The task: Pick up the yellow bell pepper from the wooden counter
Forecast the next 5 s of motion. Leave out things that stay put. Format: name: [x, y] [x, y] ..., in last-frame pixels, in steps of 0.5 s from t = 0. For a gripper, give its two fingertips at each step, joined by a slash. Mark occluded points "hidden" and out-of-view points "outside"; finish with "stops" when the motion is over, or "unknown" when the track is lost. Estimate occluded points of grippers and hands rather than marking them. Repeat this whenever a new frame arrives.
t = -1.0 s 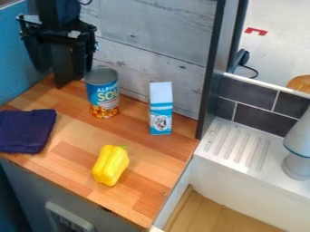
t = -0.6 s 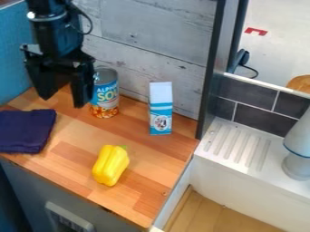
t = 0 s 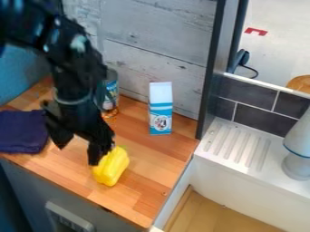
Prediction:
yellow bell pepper: [110, 165] [110, 165] [110, 165] [111, 165] [113, 165] [114, 165] [95, 143] [70, 115] [56, 96] [58, 90] [59, 87]
black robot gripper: [61, 149]/[93, 165] [67, 152]/[96, 168] [82, 156]/[107, 170] [89, 153]/[113, 167] [96, 155]/[118, 169] [102, 157]/[123, 171] [83, 137]/[104, 148] [56, 111]/[80, 118] [42, 94]/[66, 97] [45, 89]/[68, 91] [47, 86]/[69, 87]

